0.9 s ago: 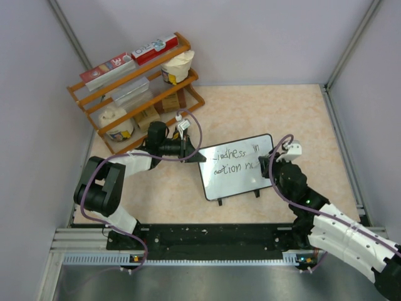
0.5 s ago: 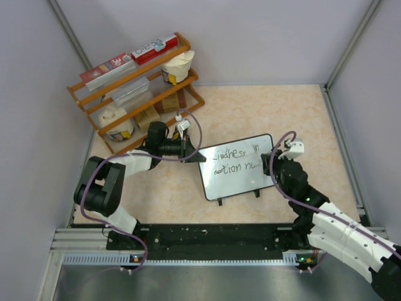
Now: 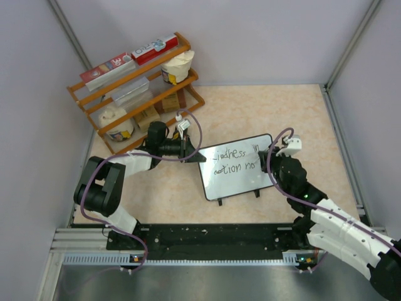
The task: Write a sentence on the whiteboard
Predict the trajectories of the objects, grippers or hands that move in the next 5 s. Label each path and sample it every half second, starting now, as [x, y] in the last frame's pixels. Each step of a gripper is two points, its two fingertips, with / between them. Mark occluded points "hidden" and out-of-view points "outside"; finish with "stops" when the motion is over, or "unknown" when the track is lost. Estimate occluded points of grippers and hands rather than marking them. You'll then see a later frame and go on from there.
white marker with black cap: [267, 152] [267, 151] [269, 153] [271, 155] [272, 155] [273, 153] [274, 152] [276, 155] [275, 150] [277, 148] [280, 150]
robot's right gripper: [261, 151]/[262, 151] [264, 149]/[264, 149] [267, 149]/[268, 149] [267, 153]/[268, 153] [268, 155]/[268, 155] [271, 149]/[272, 149] [271, 152]/[271, 152] [272, 154]/[272, 154] [272, 149]/[273, 150] [273, 147]/[274, 147] [275, 148]/[276, 149]

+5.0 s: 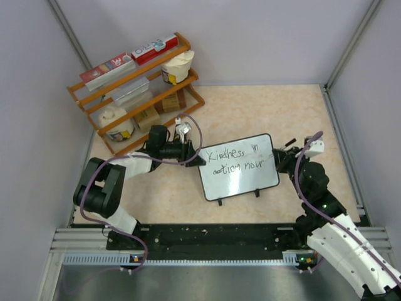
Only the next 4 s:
white marker with black cap: [280, 150] [281, 154] [269, 173] [265, 192] [263, 201] [260, 204] [258, 200] stops
robot's left gripper: [201, 160]/[205, 163] [191, 154]/[202, 161] [179, 143]/[193, 152] [159, 138]/[177, 146] [148, 140]/[168, 143] [150, 140]/[169, 142] [153, 142]/[172, 145] [151, 144]/[171, 145] [147, 145]/[167, 146]
robot's right gripper: [275, 149]/[276, 149] [273, 156]/[274, 156] [264, 171]/[265, 171] [261, 192]/[262, 192] [261, 205]/[261, 206] [258, 198]/[269, 210] [258, 190]/[272, 203] [267, 162]/[286, 168] [274, 143]/[298, 144]

